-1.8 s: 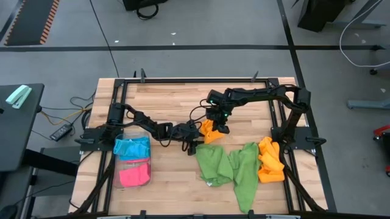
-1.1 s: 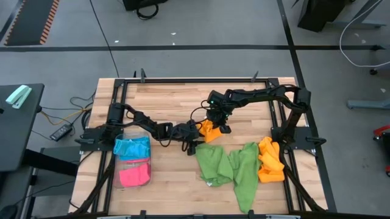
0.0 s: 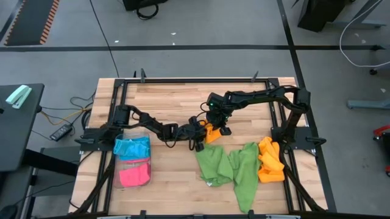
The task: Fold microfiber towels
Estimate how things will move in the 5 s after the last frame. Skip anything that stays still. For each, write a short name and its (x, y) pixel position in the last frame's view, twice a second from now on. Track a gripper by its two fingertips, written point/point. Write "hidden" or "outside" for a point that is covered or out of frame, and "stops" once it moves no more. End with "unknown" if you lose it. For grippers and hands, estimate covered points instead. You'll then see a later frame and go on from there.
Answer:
robot's left gripper: (209, 131)/(210, 135) (207, 132)/(208, 136) (207, 133)/(207, 136) (206, 132)/(207, 136) (206, 133)/(207, 136) (206, 133)/(207, 136) (206, 133)/(207, 136) (206, 133)/(207, 136) (205, 134)/(206, 137) (198, 134)/(199, 137) (195, 134)/(195, 136)
robot's right gripper: (213, 130)/(212, 130) (212, 129)/(212, 129) (211, 123)/(211, 123) (210, 122)/(209, 121) (212, 119)/(210, 113) (216, 128)/(213, 122) (212, 144)/(210, 140) (208, 130)/(207, 127) stops

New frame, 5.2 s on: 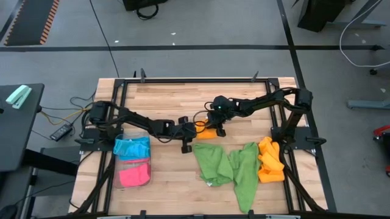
robot's right gripper: (207, 129)/(206, 125) (200, 128)/(200, 124) (200, 121)/(199, 118) (201, 131)/(200, 127) (199, 135)/(198, 132) (200, 134)/(199, 130) (201, 137)/(199, 133) (198, 129)/(197, 126) (199, 130)/(198, 127) (201, 121)/(200, 117) (212, 125)/(212, 121)

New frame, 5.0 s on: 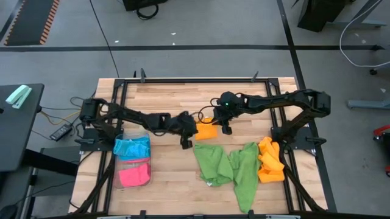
orange microfiber towel: (206, 128) (205, 129) (205, 129) (204, 129) (201, 129) (188, 134) (167, 146) (151, 156) (143, 164) (137, 171) (136, 172)
robot's left gripper: (198, 131)/(198, 133) (203, 123)/(204, 130) (205, 119)/(207, 127) (203, 125)/(204, 130) (202, 125)/(202, 126) (189, 131)/(189, 131) (166, 139)/(165, 139) (146, 157)/(146, 158) (137, 165)/(137, 166) (137, 169)/(137, 170) (135, 169)/(137, 173)
robot's right gripper: (212, 125)/(212, 121) (216, 126)/(215, 122) (221, 126)/(221, 122) stops

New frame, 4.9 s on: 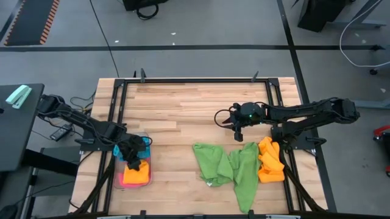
orange microfiber towel: (136, 172) (135, 173) (138, 171) (140, 168) (142, 166) stops
clear plastic container: (132, 161) (132, 161) (135, 158) (137, 155) (139, 153) stops
blue microfiber towel: (132, 148) (132, 148) (134, 146) (137, 144) (138, 142) stops
pink microfiber towel: (135, 175) (135, 175) (137, 172) (139, 170) (141, 168) stops
robot's left gripper: (137, 168)/(138, 171) (135, 168)/(138, 172) (135, 158)/(137, 162) (138, 153)/(139, 156) (146, 154)/(147, 156) (148, 148)/(148, 149) (134, 147)/(134, 148) (131, 146)/(131, 147) (129, 143)/(129, 143) (148, 141)/(148, 144) (149, 140)/(149, 142)

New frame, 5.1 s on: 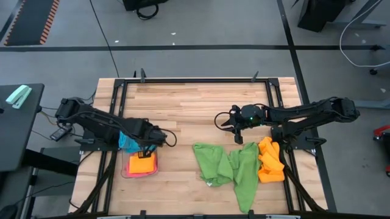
orange microfiber towel: (142, 163) (142, 162) (141, 162) (144, 163) stops
clear plastic container: (138, 151) (138, 151) (138, 150) (142, 151) (147, 152) (150, 153) (149, 152) stops
blue microfiber towel: (137, 140) (138, 139) (138, 139) (144, 140) (151, 141) (155, 142) (154, 142) (152, 141) (150, 141) stops
robot's left gripper: (147, 140)/(147, 141) (130, 143)/(130, 143) (131, 143)/(131, 144) (140, 142)/(140, 143) (148, 141)/(148, 142) (155, 141)/(155, 142) (150, 139)/(150, 140) (142, 137)/(142, 138) (142, 139)/(142, 140) (152, 139)/(152, 140) (163, 145)/(163, 146)

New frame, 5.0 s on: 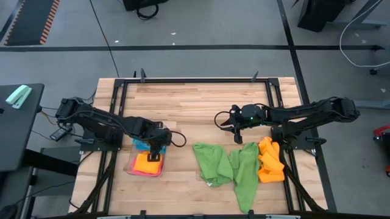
green microfiber towel: (214, 164) (214, 164) (214, 164) (214, 164) (214, 164) (211, 158) (205, 143) (202, 132) (206, 127) (210, 121) (211, 119)
robot's left gripper: (163, 145)/(163, 146) (163, 144)/(163, 145) (171, 140)/(171, 141) (193, 139)/(192, 141) (197, 149)/(194, 153) (197, 150)/(195, 153) (193, 132)/(193, 132) (205, 109)/(205, 109) (211, 115)/(211, 115) (216, 102)/(216, 103) (218, 100)/(218, 100)
robot's right gripper: (221, 129)/(221, 125) (221, 129)/(221, 126) (220, 129)/(220, 125) (220, 129)/(220, 126) (221, 129)/(221, 125) (221, 129)/(221, 125) (221, 124)/(221, 120) (224, 115)/(225, 112) (222, 113)/(222, 109) stops

